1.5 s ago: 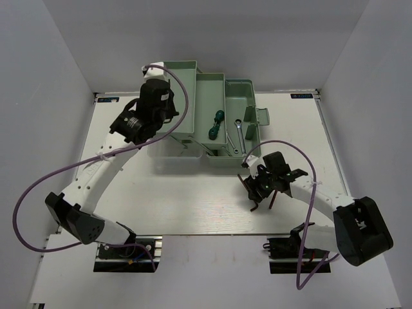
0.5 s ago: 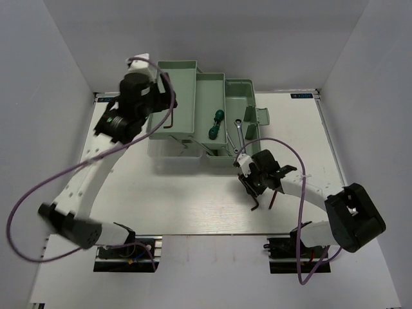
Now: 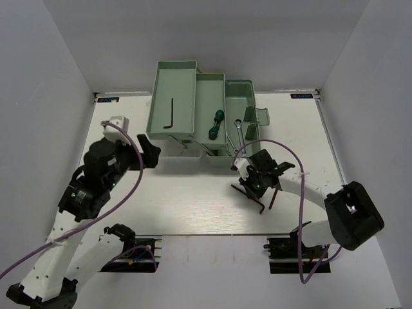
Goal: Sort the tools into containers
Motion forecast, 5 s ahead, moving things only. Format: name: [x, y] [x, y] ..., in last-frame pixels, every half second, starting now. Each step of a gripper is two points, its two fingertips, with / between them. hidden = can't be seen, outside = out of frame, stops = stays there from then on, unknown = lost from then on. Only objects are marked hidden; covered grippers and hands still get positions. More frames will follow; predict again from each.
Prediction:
medium brown hex key: [250, 197] [218, 155] [187, 112] [180, 113] stops
large brown hex key: [279, 189] [279, 189] [279, 189] [279, 189] [279, 189] [279, 189] [279, 189] [279, 189] [279, 190] [279, 173] [241, 95]
robot's left gripper: [136, 148]/[158, 147] [150, 179]/[168, 181] [153, 187]/[169, 189] [153, 187]/[170, 189] [162, 186]/[162, 186] [154, 179]/[170, 182] [154, 178]/[169, 181] [154, 178]/[169, 181] [154, 178]/[169, 181] [153, 178]/[169, 181] [143, 175]/[159, 176]
robot's right gripper: [248, 196]/[248, 196] [229, 168]/[229, 168] [185, 110]/[185, 110] [177, 101]/[178, 101] [203, 104]/[203, 104] [278, 156]/[283, 155] [275, 178]/[283, 178] [276, 184]/[282, 184] [279, 184]/[279, 184] [279, 170]/[279, 170] [245, 88]/[245, 88]

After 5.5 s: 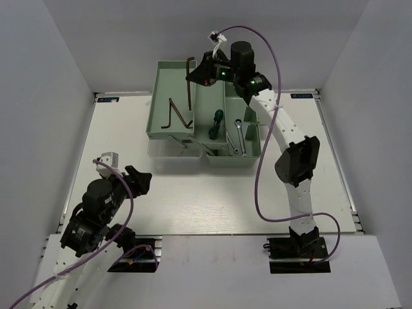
small brown hex key: [169, 115] [169, 114] [169, 114] [169, 114] [169, 114] [169, 114] [172, 114] [186, 112] [196, 113] [201, 113] [205, 111]
medium brown hex key: [181, 115] [181, 116] [181, 115] [181, 115] [181, 115] [181, 115] [184, 116] [200, 112] [209, 113] [213, 113] [217, 111]
large brown hex key: [189, 82] [180, 103] [175, 111] [174, 111] [174, 111] [175, 111] [177, 111] [192, 108] [200, 110] [205, 109] [210, 107]
green cantilever toolbox: [205, 116] [205, 116] [205, 116] [205, 116] [205, 116] [205, 116] [207, 116] [214, 114] [218, 114] [220, 114] [223, 113]
clear toolbox lid: [177, 126] [177, 126] [177, 126] [177, 126] [177, 126] [177, 126] [179, 125] [181, 120] [180, 117] [180, 114] [181, 109]
green stubby screwdrivers: [216, 125] [216, 125] [216, 125] hidden [216, 125] [217, 125] [219, 125] [228, 122] [232, 123] [235, 123] hidden
robot's left gripper: [134, 175]/[150, 173] [134, 175]/[151, 173] [146, 179]/[146, 179] [142, 180]/[148, 178] [140, 179]/[145, 176] [128, 186]/[134, 180] [155, 198]/[160, 188] [161, 190]/[163, 186] [165, 171]/[167, 167] [168, 148]/[170, 144] [167, 141]/[169, 137]
robot's right gripper: [187, 77]/[187, 77] [171, 92]/[172, 91] [178, 105]/[180, 104] [189, 186]/[183, 174] [172, 170]/[169, 158] [167, 159]/[166, 156] [170, 159]/[170, 159] [175, 154]/[175, 154] [182, 151]/[182, 151] [178, 156]/[180, 142] [221, 110]/[221, 110]

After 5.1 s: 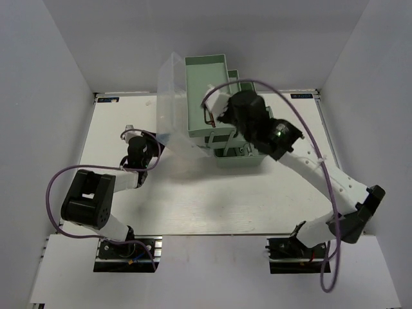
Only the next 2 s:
small brown hex key: [206, 110] [213, 111] [227, 118] [232, 122] [232, 122]
medium brown hex key: [218, 110] [226, 112] [238, 119] [242, 123] [242, 123]
large brown hex key: [211, 107] [218, 108] [231, 115] [236, 120] [236, 120]
green cantilever toolbox: [223, 113] [227, 113] [233, 114] [236, 116] [236, 116]
clear toolbox lid: [182, 108] [189, 103] [217, 101] [236, 110] [236, 110]
robot's left gripper: [168, 138]/[170, 134] [171, 120]/[173, 116] [195, 106]/[197, 104] [191, 106]/[196, 102] [158, 141]/[177, 143]
robot's right gripper: [236, 103]/[236, 103] [273, 141]/[273, 141] [263, 149]/[263, 149] [268, 148]/[268, 148] [279, 154]/[298, 153]

